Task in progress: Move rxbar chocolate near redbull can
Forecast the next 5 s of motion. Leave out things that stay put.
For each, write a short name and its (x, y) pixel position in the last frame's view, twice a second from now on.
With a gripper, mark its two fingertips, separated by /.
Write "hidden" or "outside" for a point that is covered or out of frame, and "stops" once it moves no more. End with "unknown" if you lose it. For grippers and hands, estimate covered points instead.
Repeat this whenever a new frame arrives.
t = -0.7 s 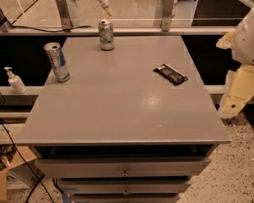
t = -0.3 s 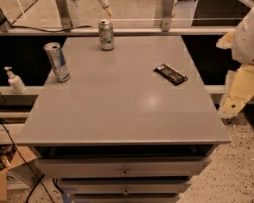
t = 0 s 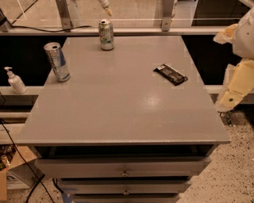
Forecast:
black chocolate RXBAR: (171, 75) (171, 75) (171, 75) (171, 75) (171, 75) (171, 75) (171, 75) (171, 75) (171, 75) (168, 72) (161, 65)
robot gripper: (219, 108)/(215, 39) (204, 91)/(203, 32) (193, 72)/(198, 28) (189, 73)/(195, 32) (182, 75)/(190, 38) (174, 78)/(184, 46) (166, 80)/(179, 54) (165, 79)/(175, 59) (164, 77)/(171, 64) (162, 73)/(166, 65) (154, 67)/(158, 57)

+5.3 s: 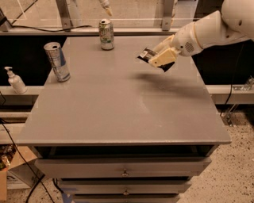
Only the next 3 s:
black chocolate RXBAR: (156, 60) (147, 52) (139, 52) (113, 57) (98, 64) (88, 71) (79, 79)
robot gripper: (150, 62)/(152, 52) (141, 56)/(144, 43) (133, 57)/(134, 42) (108, 62)/(109, 47) (92, 66)/(93, 50) (79, 70)/(83, 52) (67, 74)/(73, 54)

